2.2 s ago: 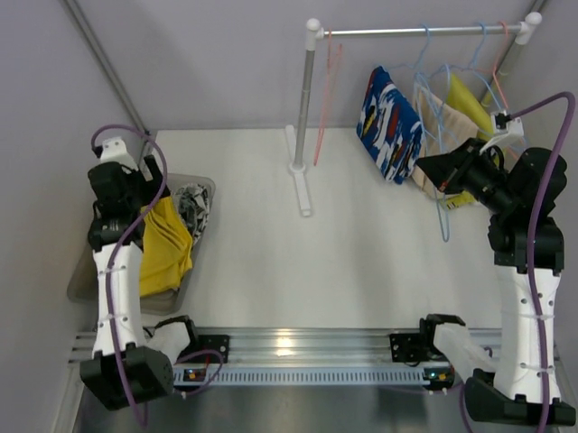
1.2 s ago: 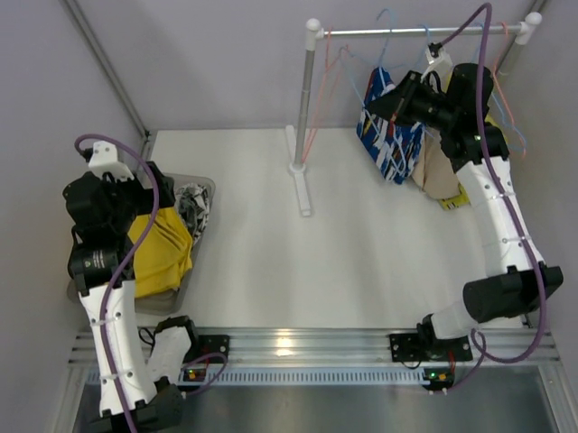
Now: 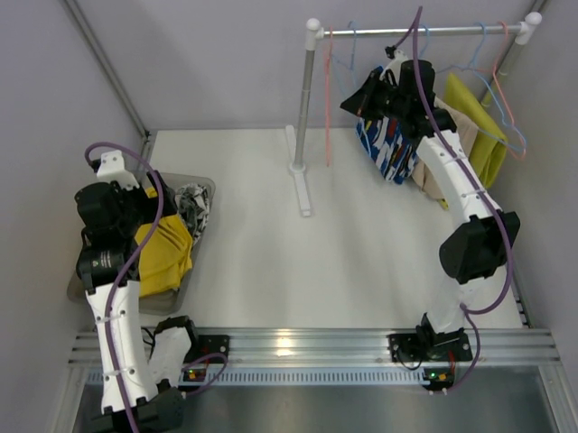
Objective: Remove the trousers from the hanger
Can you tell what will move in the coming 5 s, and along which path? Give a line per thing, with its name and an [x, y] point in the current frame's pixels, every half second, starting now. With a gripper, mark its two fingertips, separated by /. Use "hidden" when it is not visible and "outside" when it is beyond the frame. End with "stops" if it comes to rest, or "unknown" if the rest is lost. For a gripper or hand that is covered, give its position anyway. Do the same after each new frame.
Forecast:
light blue wire hanger: [350, 96] [347, 99] [344, 91] [342, 86] [339, 88] [339, 89] [340, 92] [339, 93] [341, 93] [343, 95] [347, 95]
light blue wire hanger: [418, 97] [418, 97] [418, 97] [418, 97] [415, 97] [411, 97] [411, 97] [412, 92] [419, 88] [429, 103] [448, 118]
blue patterned trousers: [390, 126] [390, 126] [390, 126] [390, 126] [388, 126] [387, 125] [388, 128] [389, 132] [392, 129] [398, 140] [413, 137]
robot's left gripper: [137, 199]/[172, 190] [137, 199]/[173, 191] [140, 199]/[175, 191] [141, 199]/[176, 191] [142, 201]/[177, 193] [142, 202]/[177, 194] [142, 202]/[177, 194] [144, 194]/[179, 188] [140, 178]/[177, 175] [150, 150]/[186, 155] [271, 156]/[299, 190]
robot's right gripper: [340, 106]/[340, 106] [333, 107]/[340, 109] [387, 86]/[414, 88] [411, 100]/[440, 106] [399, 105]/[412, 111] [394, 105]/[397, 109] [392, 103]/[392, 103] [394, 83]/[394, 83] [400, 69]/[400, 69] [406, 94]/[406, 94] [420, 103]/[420, 103]

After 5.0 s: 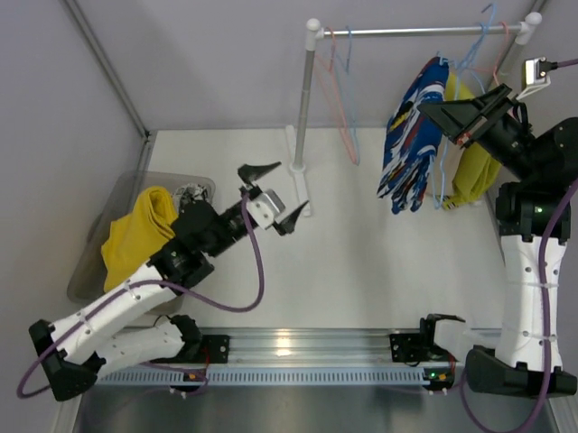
light blue wire hanger: [449, 119] [454, 119] [458, 120] [460, 127] [459, 137] [455, 145] [455, 143] [457, 143] [453, 151] stops
blue patterned trousers: [414, 136] [420, 138] [425, 140] [428, 142] [424, 144] [415, 153] [413, 152] [420, 154] [417, 159] [429, 167] [423, 166]
robot's left gripper: [281, 163]/[307, 198] [358, 206]/[375, 242] [383, 200]/[401, 228] [384, 198]/[399, 220] [389, 191]/[403, 210] [392, 178]/[410, 198] [376, 201]/[392, 223] [379, 188]/[396, 209] [387, 176]/[405, 196] [393, 175]/[413, 199] [396, 178]/[418, 203]
robot's right gripper: [421, 103]/[421, 103] [426, 102]/[426, 102] [431, 100]/[431, 100] [432, 111]/[432, 111] [429, 123]/[429, 123] [425, 138]/[425, 138] [426, 128]/[426, 128] [426, 129]/[426, 129] [423, 140]/[423, 140] [423, 142]/[423, 142] [426, 138]/[426, 138]

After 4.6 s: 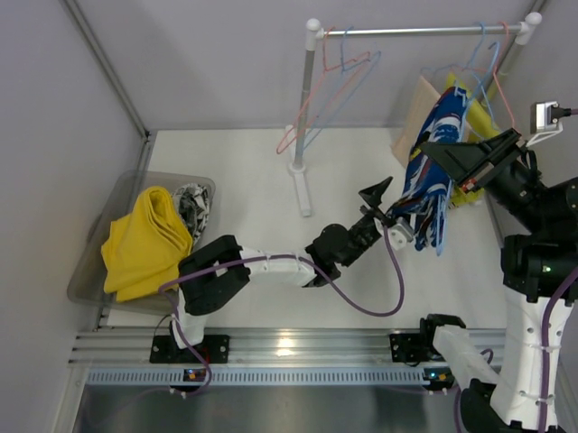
light blue wire hanger: [455, 155] [454, 155] [456, 157] [456, 157] [453, 158] [450, 159] [432, 164] [436, 158] [436, 169] [434, 182] [421, 181]
blue patterned trousers: [431, 168] [422, 166] [429, 165] [428, 167] [422, 165] [411, 158] [392, 174] [390, 128] [303, 122] [205, 122] [121, 211]
robot's left gripper: [393, 178]/[413, 202] [396, 177]/[419, 202] [400, 162]/[425, 184] [402, 169]/[431, 197] [403, 158]/[432, 182] [410, 163]/[413, 165] [395, 154]/[398, 157] [390, 74]/[394, 77] [331, 24]/[337, 25] [175, 34]/[180, 33] [50, 191]/[54, 188]
robot's right gripper: [424, 141]/[424, 141] [426, 138]/[426, 138] [426, 142]/[426, 142] [425, 140]/[425, 140] [425, 142]/[425, 142] [424, 144]/[424, 144] [415, 163]/[415, 163] [414, 182]/[414, 182] [414, 192]/[414, 192] [413, 191]/[413, 191] [413, 185]/[413, 185]

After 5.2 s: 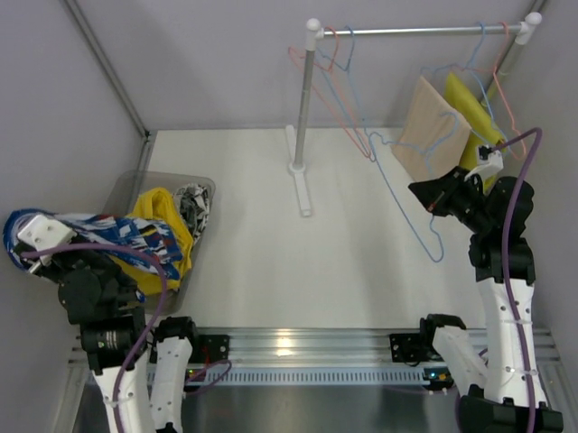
light blue wire hanger: [416, 180] [424, 179] [432, 177] [438, 174] [430, 141] [419, 89] [395, 80] [372, 92] stops
blue patterned trousers: [101, 244] [120, 238] [138, 233] [152, 235] stops
robot's left gripper: [35, 231]/[39, 227] [75, 223]/[78, 221] [131, 187]/[143, 182] [125, 168]/[162, 161] [166, 164]/[198, 168] [171, 164]/[202, 170] [172, 169]/[203, 175] [170, 171]/[202, 176] [169, 171]/[201, 176] [156, 159]/[191, 167] [154, 180]/[190, 185]
robot's right gripper: [412, 184]/[412, 184] [410, 182]/[410, 182] [416, 176]/[416, 176] [427, 181]/[427, 181] [429, 140]/[429, 140] [407, 90]/[407, 90] [390, 82]/[390, 82] [368, 101]/[368, 101] [365, 111]/[374, 108] [409, 108]/[438, 99] [415, 187]/[448, 180]

